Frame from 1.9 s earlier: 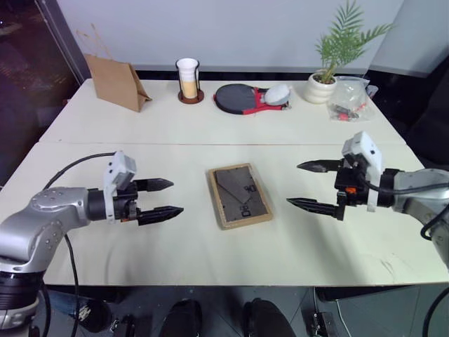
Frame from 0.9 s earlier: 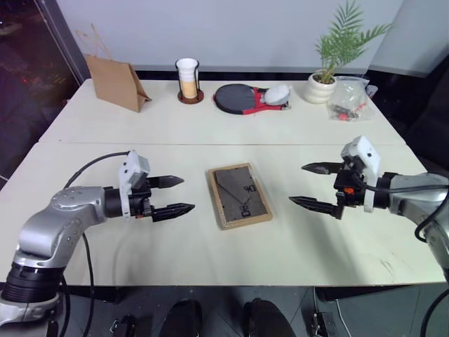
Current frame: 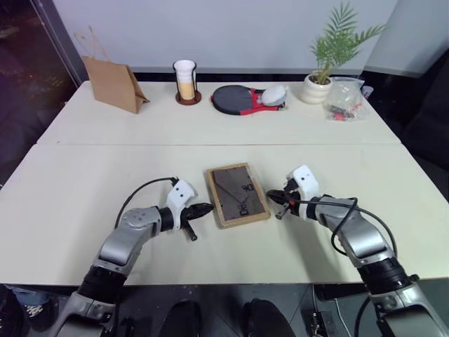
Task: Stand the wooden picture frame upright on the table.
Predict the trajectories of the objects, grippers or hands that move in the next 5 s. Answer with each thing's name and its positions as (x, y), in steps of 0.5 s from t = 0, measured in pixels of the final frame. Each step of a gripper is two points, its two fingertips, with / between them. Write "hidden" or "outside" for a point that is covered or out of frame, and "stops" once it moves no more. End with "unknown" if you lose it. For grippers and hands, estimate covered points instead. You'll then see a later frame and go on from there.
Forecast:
wooden picture frame: (239, 196) (224, 201) (222, 204) (223, 204) (212, 200) (212, 196) (217, 196) (219, 200) (219, 202) (213, 199) (210, 202)
left gripper: (213, 205)/(214, 207) (199, 208)/(199, 210) (183, 216)/(185, 219) (198, 225)/(203, 226) (205, 220)/(209, 217) (204, 217)/(208, 212) (208, 220)/(212, 215) (210, 224)/(214, 220) (211, 228)/(215, 223) (205, 226)/(209, 221) (202, 229)/(205, 224)
right gripper: (267, 192)/(267, 194) (250, 206)/(250, 209) (260, 209)/(259, 211) (251, 210)/(250, 212) (236, 213)/(235, 216) (246, 210)/(245, 212) (240, 165)/(229, 180) (224, 164)/(212, 183) (224, 164)/(211, 185) (268, 140)/(255, 172) (263, 138)/(248, 165)

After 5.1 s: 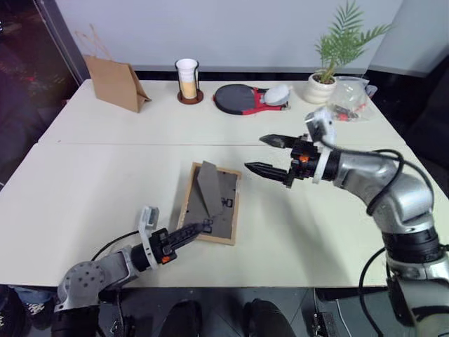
wooden picture frame: (210, 204) (206, 202) (200, 203) (203, 195) (218, 176) (215, 173) (217, 183) (217, 183) (230, 156) (224, 168) (218, 184)
left gripper: (201, 230)/(205, 225) (198, 228)/(202, 223) (192, 229)/(195, 225) (195, 222)/(198, 217) (210, 201)/(214, 196) (206, 199)/(211, 190) (203, 218)/(213, 201) (200, 219)/(204, 217) (168, 191)/(177, 197) (175, 194)/(187, 201) (176, 190)/(189, 196)
right gripper: (259, 139)/(244, 164) (243, 154)/(241, 178) (228, 165)/(232, 181) (223, 166)/(228, 177) (225, 155)/(231, 170) (222, 156)/(229, 174) (222, 152)/(227, 161) (222, 153)/(227, 161) (234, 180)/(229, 190) (230, 190)/(225, 199) (227, 206)/(223, 215)

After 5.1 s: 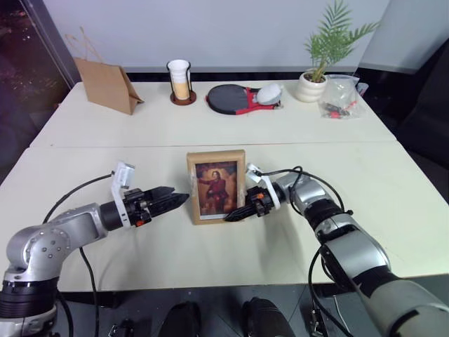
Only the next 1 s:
left gripper: (175, 189)/(189, 195) (174, 189)/(187, 201) (172, 191)/(184, 209)
right gripper: (227, 210)/(223, 219) (262, 184)/(258, 210) (297, 165)/(291, 198)

